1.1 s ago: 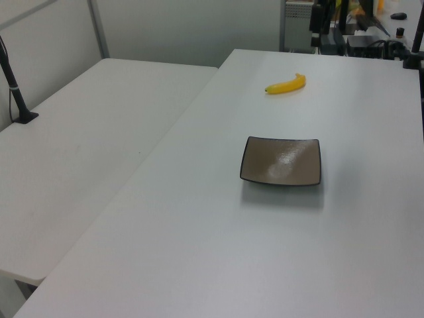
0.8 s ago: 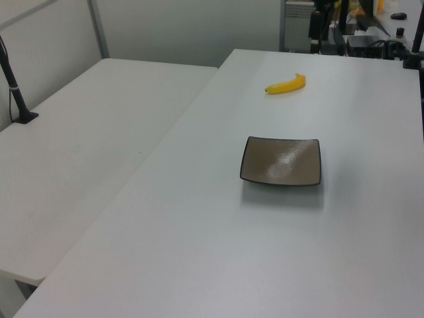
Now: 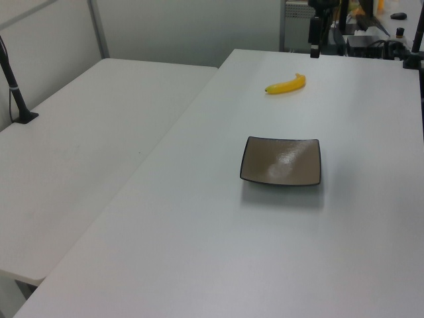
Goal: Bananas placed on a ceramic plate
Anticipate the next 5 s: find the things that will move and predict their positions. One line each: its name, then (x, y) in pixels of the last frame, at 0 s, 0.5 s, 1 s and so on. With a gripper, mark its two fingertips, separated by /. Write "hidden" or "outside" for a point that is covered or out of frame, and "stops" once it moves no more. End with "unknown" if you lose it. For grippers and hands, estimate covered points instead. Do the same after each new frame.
yellow banana: (288, 85) (288, 85) (288, 85) (288, 85) (288, 85) (288, 85) (288, 85) (287, 85) (285, 82) (284, 75) (285, 52)
gripper: (323, 45)/(315, 57) (327, 42)/(313, 53) (318, 39)/(292, 42) (311, 49)/(286, 44) (311, 61)/(291, 51) (307, 72)/(288, 61) (305, 86)/(288, 74) (303, 88)/(289, 79) (299, 86)/(292, 81) (298, 82)/(291, 78) (296, 52)/(288, 48)

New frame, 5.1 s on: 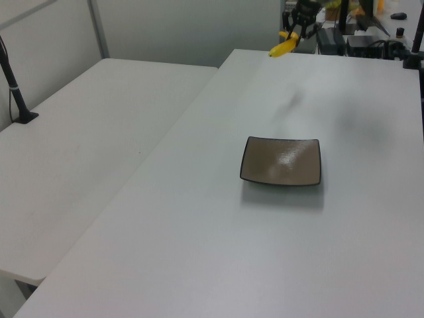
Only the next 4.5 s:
yellow banana: (286, 45) (290, 46) (293, 70) (297, 102) (291, 124) (285, 139) (283, 151) (284, 159) (277, 159) (277, 159)
gripper: (297, 45)/(289, 41) (298, 42)/(288, 41) (297, 68)/(290, 70) (299, 99)/(294, 102) (293, 123)/(287, 125) (287, 136)/(281, 138) (284, 147)/(277, 148) (289, 139)/(271, 142) (304, 94)/(290, 101) (332, 44)/(320, 55)

